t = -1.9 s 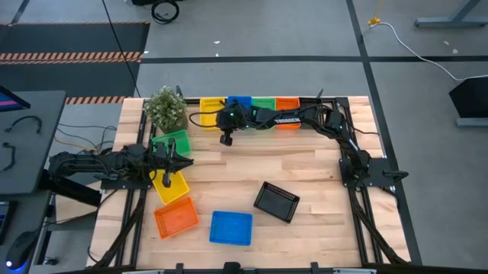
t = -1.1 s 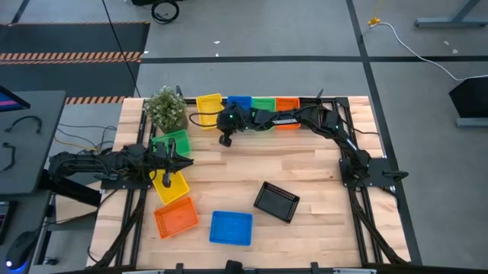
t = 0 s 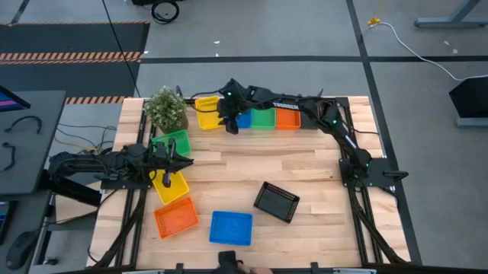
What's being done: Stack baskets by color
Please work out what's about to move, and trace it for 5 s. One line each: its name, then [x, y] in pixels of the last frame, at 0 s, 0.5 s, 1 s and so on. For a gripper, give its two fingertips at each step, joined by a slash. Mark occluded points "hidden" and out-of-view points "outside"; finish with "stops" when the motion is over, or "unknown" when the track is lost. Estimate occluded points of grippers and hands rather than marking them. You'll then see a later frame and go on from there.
black plastic basket: [277, 202] [277, 202] [277, 202] [277, 202] [277, 202] [277, 202] [277, 202] [276, 202] [272, 201] [267, 199] [266, 199]
small black camera: [227, 259] [227, 256] [226, 266] [230, 263] [224, 269] hidden hidden hidden hidden hidden hidden
robot's right gripper: [218, 125]/[218, 119] [221, 125]/[221, 120] [219, 129]/[219, 128] [222, 126]/[222, 124] [218, 129]/[218, 124] [219, 158]/[219, 152] [252, 191]/[250, 184] [276, 222]/[273, 216] [303, 217]/[299, 212] [295, 214]/[291, 210] [287, 212]/[283, 208]

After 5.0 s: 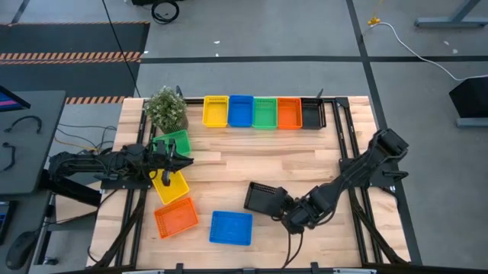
black plastic basket: [266, 199] [268, 199] [264, 199] [261, 197] [268, 176] [301, 123] [314, 108] [314, 110] stops
robot's right gripper: [287, 212]/[283, 208] [284, 208]/[280, 205] [283, 207]/[278, 204] [276, 210]/[273, 208] [276, 193]/[276, 193] [304, 135]/[304, 134] [313, 119]/[313, 119] [312, 123]/[312, 123] [312, 124]/[312, 120] [307, 129]/[307, 126] [306, 124]/[306, 124]

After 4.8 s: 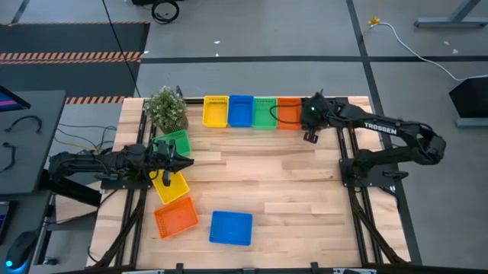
blue plastic basket: [231, 228] [231, 228] [231, 228] [231, 228] [231, 228] [231, 228] [232, 228] [233, 228] [234, 228] [237, 224] [240, 219]
robot's left gripper: [194, 161]/[194, 163] [194, 162]/[194, 163] [194, 162]/[194, 163] [194, 162]/[194, 163] [194, 160]/[194, 161] [185, 149]/[185, 150] [215, 185]/[215, 185] [214, 213]/[213, 214] [214, 219]/[205, 223] [221, 223]/[213, 225] [223, 221]/[220, 222]
robot's right gripper: [306, 121]/[306, 120] [307, 120]/[307, 120] [306, 125]/[306, 125] [299, 121]/[299, 121] [275, 166]/[275, 166] [271, 192]/[271, 192] [270, 196]/[270, 196] stops

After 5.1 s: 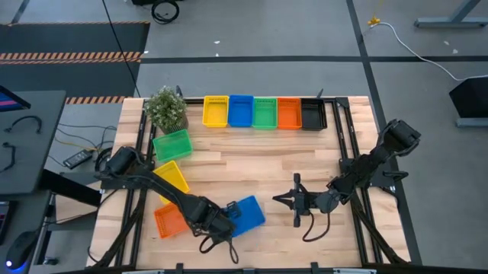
blue plastic basket: [241, 218] [248, 212] [246, 153] [243, 100] [242, 103] [241, 106] [240, 108] stops
robot's left gripper: [224, 221]/[223, 222] [232, 219]/[232, 219] [232, 163]/[232, 163] [238, 114]/[238, 115] [235, 116]/[235, 117] [237, 119]/[237, 121] [236, 115]/[237, 120] [231, 143]/[231, 145] [199, 178]/[199, 179] [178, 192]/[181, 197] [175, 186]/[182, 194]

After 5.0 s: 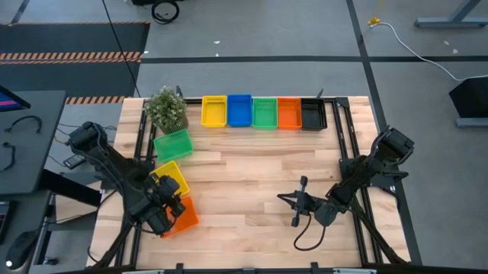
yellow plastic basket: [169, 182] [169, 182] [168, 182] [170, 183] [177, 185] [185, 186] [202, 154] [217, 119] [215, 114] [213, 108] [213, 109]
orange plastic basket: [176, 218] [176, 218] [176, 218] [177, 219] [178, 223] [179, 227] stops
robot's left gripper: [175, 186]/[182, 194] [175, 187]/[180, 193] [181, 187]/[185, 192] [182, 190]/[186, 196] [178, 193]/[180, 196] [180, 205]/[180, 205] [209, 174]/[209, 175] [219, 122]/[219, 123] [216, 122]/[216, 123] [218, 123]/[218, 124] [218, 117]/[219, 121]

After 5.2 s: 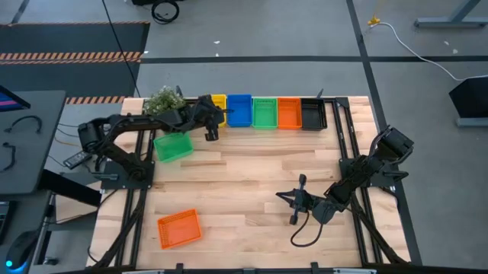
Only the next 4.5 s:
orange plastic basket: [179, 228] [179, 228] [179, 228] [183, 223] [195, 210] [204, 204] [206, 203] [209, 199] [240, 179] [275, 134]
robot's left gripper: [221, 113]/[222, 119] [212, 141]/[212, 146] [188, 202]/[188, 203] [186, 217]/[186, 217] [226, 201]/[226, 202] [222, 209]/[222, 209] [187, 203]/[187, 203] [184, 201]/[185, 202] [185, 201]/[185, 202] [191, 195]/[191, 196]
robot's right gripper: [276, 194]/[276, 194] [276, 194]/[276, 194] [274, 193]/[274, 193] [269, 188]/[270, 188] [268, 190]/[268, 190] [251, 208]/[251, 207] [225, 215]/[222, 211] [226, 211]/[221, 207] [242, 209]/[242, 208] [275, 148]/[275, 148]

